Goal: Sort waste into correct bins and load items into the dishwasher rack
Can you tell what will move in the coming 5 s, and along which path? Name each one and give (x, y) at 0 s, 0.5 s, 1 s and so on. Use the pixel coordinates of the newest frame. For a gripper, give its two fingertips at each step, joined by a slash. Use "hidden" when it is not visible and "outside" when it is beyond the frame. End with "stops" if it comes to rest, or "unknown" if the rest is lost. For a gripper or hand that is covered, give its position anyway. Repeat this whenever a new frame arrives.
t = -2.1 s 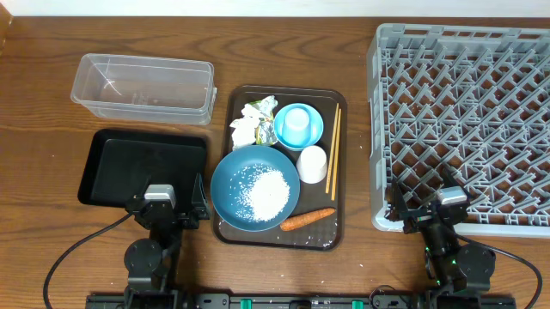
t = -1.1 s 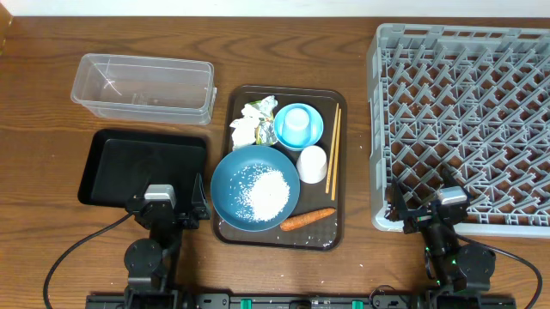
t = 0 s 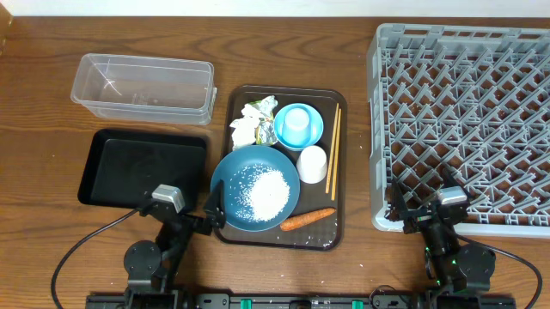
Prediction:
large blue plate: (255, 188) (255, 188) (255, 188) (255, 188) (255, 188) (255, 188) (255, 188) (254, 186) (251, 185) (239, 180) (220, 163)
robot's left gripper: (180, 173)/(220, 181) (203, 178)/(236, 190) (206, 163)/(242, 163) (244, 180)/(286, 191) (274, 185)/(313, 203) (275, 187)/(304, 199) (280, 195)/(299, 202) (286, 201)/(296, 205) (289, 205)/(290, 205) (292, 196)/(293, 197) (256, 164)/(257, 164)

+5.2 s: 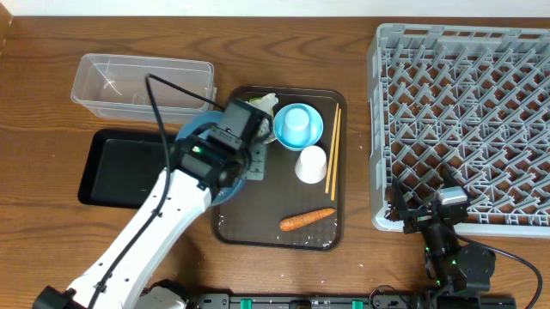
large blue plate: (213, 158) (200, 150) (187, 142) (170, 140) (157, 139) (151, 140) (148, 147) (152, 151) (177, 156) (222, 174) (250, 184)
white rice: hidden hidden (180, 160) (170, 171) (161, 180) stops
robot's left gripper: (248, 158)/(249, 158) (217, 130)/(218, 130) (193, 122)/(193, 121) (166, 119)/(166, 118) (147, 119)/(147, 118) (137, 121)/(137, 120) (128, 126)/(128, 125) (132, 131)/(132, 130) (186, 139)/(186, 139) (257, 175)/(258, 175) (292, 181)/(293, 181)

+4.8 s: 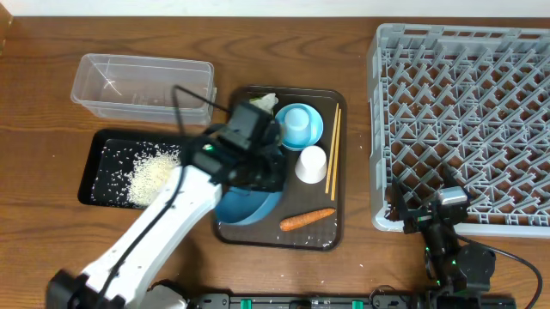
large blue plate: (244, 183) (259, 186) (258, 186) (257, 186) (258, 186) (264, 190) (252, 173) (257, 175) stops
robot's left gripper: (282, 179)/(283, 179) (286, 183)/(299, 184) (279, 176)/(312, 183) (296, 218)/(325, 241) (292, 216)/(314, 238) (293, 209)/(313, 230) (262, 186)/(282, 202) (278, 183)/(300, 198) (297, 207)/(317, 224) (299, 219)/(317, 237) (299, 217)/(316, 235)

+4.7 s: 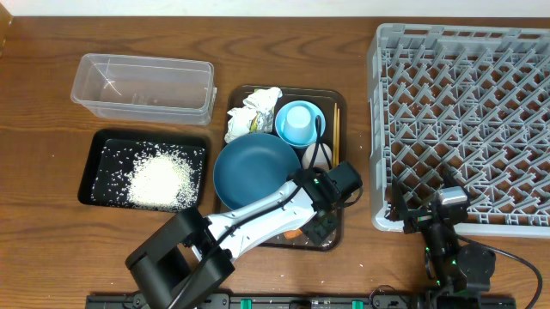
orange carrot: (308, 222) (308, 222) (308, 222) (308, 222) (308, 222) (308, 223) (308, 224) (310, 223) (283, 199) (216, 164) (154, 161)
robot's left gripper: (303, 217)/(321, 234) (297, 219)/(313, 236) (298, 221)/(311, 235) (302, 224)/(310, 233) (312, 212)/(321, 220) (305, 216)/(319, 229) (302, 223)/(315, 236) (303, 226)/(309, 232) (305, 200)/(312, 206) (192, 143)/(200, 141) (150, 164)/(158, 157)

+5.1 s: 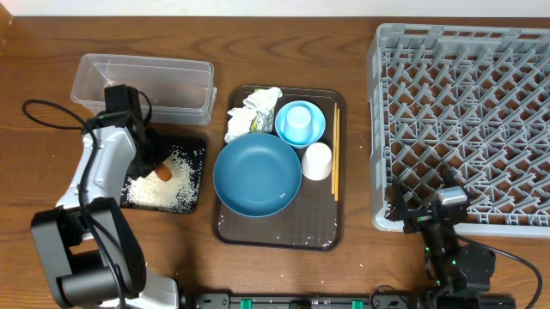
robot's left gripper: (151, 166)/(159, 159) (149, 172)/(162, 159) (196, 133)/(229, 118) (272, 162)/(309, 161) (299, 153)/(339, 153) (297, 158)/(335, 159) (302, 155)/(334, 155) (303, 159)/(330, 158) (302, 154)/(329, 154) (250, 120)/(277, 111) (193, 125)/(218, 110)

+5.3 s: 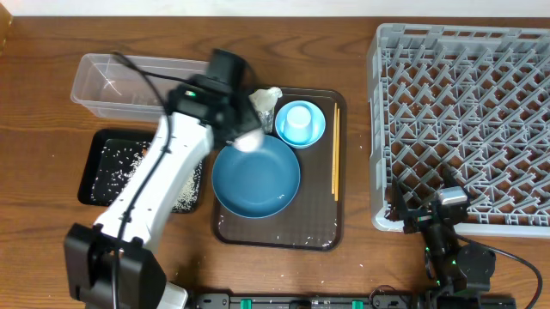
white cup: (247, 135) (294, 164) (319, 179) (315, 176) stops
robot's left gripper: (232, 134)/(257, 122) (299, 165)/(328, 163) (304, 170)/(331, 170) (298, 170)/(330, 171) (289, 149)/(326, 150) (229, 95)/(265, 84) (234, 107)/(267, 100) (237, 114)/(269, 108) (241, 112)/(264, 109) (262, 116)/(264, 116) (260, 107)/(261, 107)

